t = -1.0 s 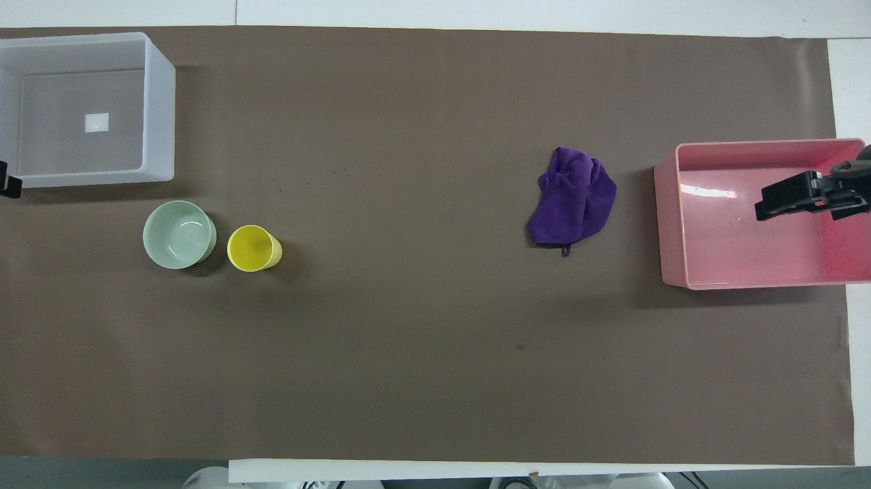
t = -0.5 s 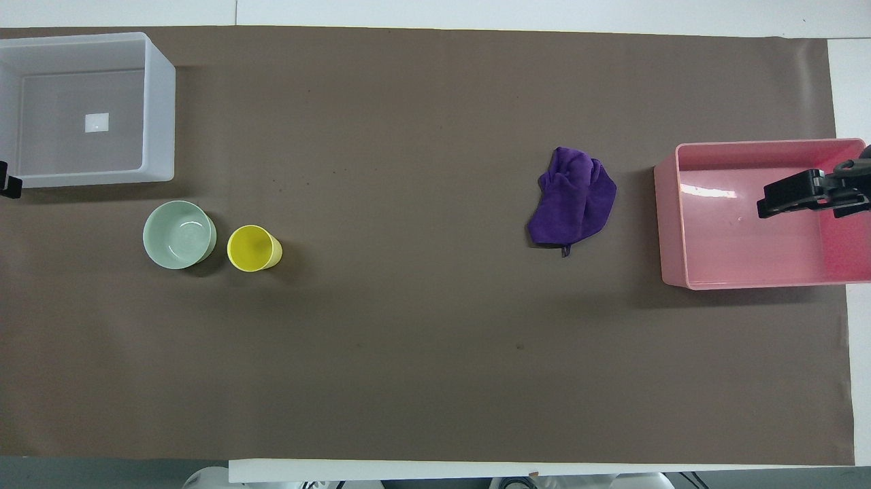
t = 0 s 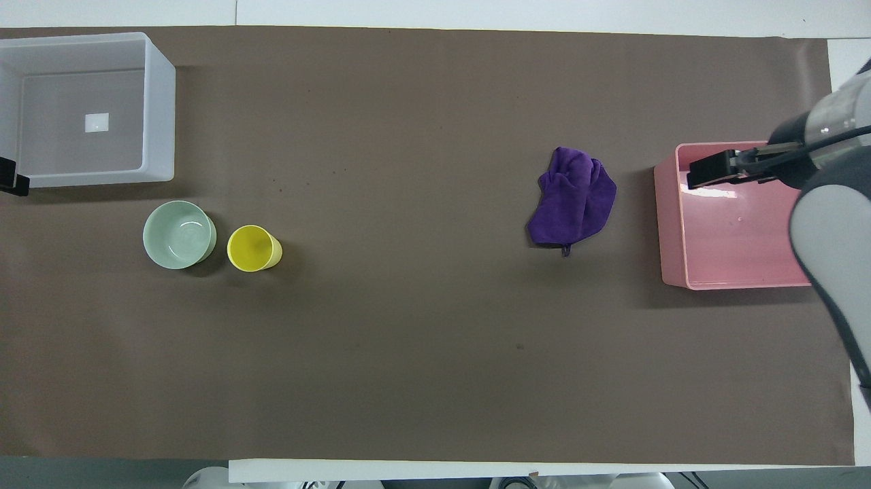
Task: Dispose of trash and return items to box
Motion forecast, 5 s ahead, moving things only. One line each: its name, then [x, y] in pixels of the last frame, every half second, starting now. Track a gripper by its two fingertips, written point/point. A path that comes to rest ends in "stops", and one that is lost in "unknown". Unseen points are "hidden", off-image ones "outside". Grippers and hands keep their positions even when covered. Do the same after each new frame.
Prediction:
purple cloth: [573, 200] [573, 200] [573, 200] [574, 197] [589, 194] [676, 188] [758, 212] [752, 226] [726, 230] stops
pale green bowl: [180, 235] [180, 235] [180, 235] [180, 235] [180, 235] [184, 234] [146, 220] [89, 143] [90, 101] [98, 100] [99, 100]
robot's left gripper: [18, 180]/outside [19, 184]/outside [24, 186]/outside [117, 228]/[57, 229] [171, 244]/[121, 244] [172, 234]/[151, 235] [121, 222]/[119, 222] [44, 145]/[41, 146] [54, 99]/[52, 100] [56, 86]/[18, 100] [134, 178]/[75, 190]
robot's right gripper: [751, 174]/[688, 180] [626, 156]/[574, 165] [601, 173]/[560, 180] [586, 183]/[571, 185] [598, 178]/[591, 179] [692, 168]/[683, 169] [790, 197]/[781, 197] [765, 212]/[757, 212] [790, 209]/[745, 210] [816, 209]/[757, 216] [846, 217]/[778, 229]

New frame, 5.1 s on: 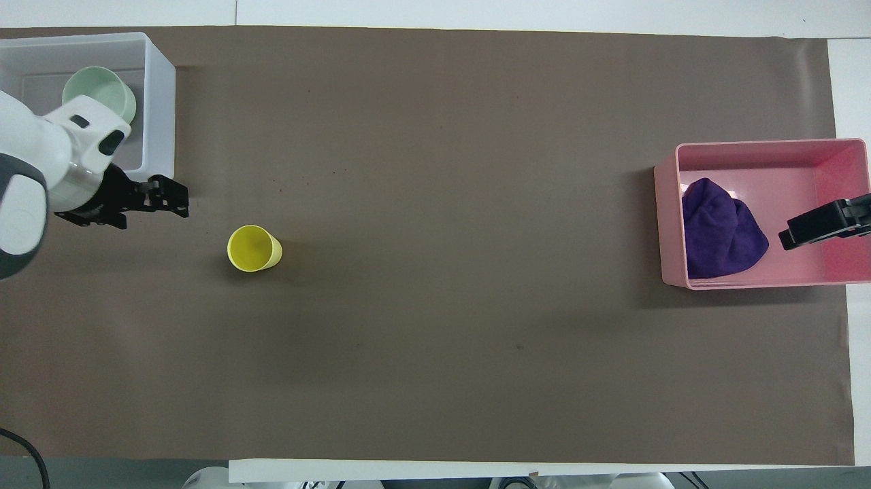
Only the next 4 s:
yellow cup: [255, 249] [255, 249] [255, 249] [236, 222] [111, 104] [53, 88] [81, 99] stops
robot's left gripper: [174, 203]/[116, 214] [242, 236]/[192, 246] [239, 244]/[227, 247] [229, 235]/[227, 235] [81, 107]/[79, 108] [24, 96]/[23, 97] [62, 91]/[44, 105] [41, 122]/outside [60, 213]/outside
robot's right gripper: [853, 226]/[785, 237] [869, 247]/[799, 259] outside/[801, 232] outside/[800, 231] outside/[800, 226] stops

